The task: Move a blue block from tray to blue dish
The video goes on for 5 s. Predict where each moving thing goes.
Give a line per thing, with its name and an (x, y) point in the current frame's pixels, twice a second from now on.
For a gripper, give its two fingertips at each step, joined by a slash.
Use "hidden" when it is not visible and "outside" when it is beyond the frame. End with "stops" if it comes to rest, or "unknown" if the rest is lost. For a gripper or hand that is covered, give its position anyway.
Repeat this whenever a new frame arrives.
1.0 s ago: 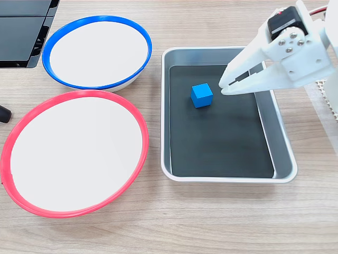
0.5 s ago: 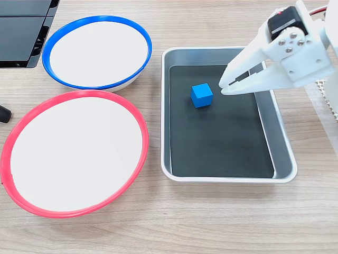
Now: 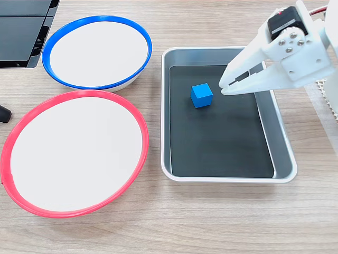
blue block: (202, 95) (202, 95) (202, 95) (202, 95) (204, 95) (212, 91) (203, 73) (130, 28) (98, 52) (89, 68) (89, 68)
white robot gripper: (220, 86)/(222, 93) (223, 88)/(226, 94) (210, 87)/(223, 87) (196, 86)/(220, 81) (191, 91)/(220, 82) (202, 94)/(221, 85) (192, 75)/(212, 68) (119, 27)/(142, 27) outside outside (201, 72)/(202, 79)

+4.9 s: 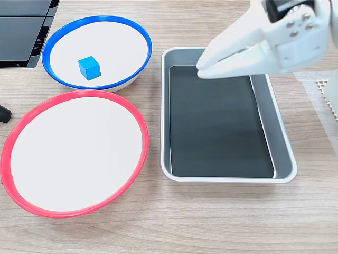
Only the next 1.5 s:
white robot gripper: (198, 68)/(199, 75) (216, 87)/(218, 93) (219, 89)/(221, 95) (220, 91)/(222, 96)

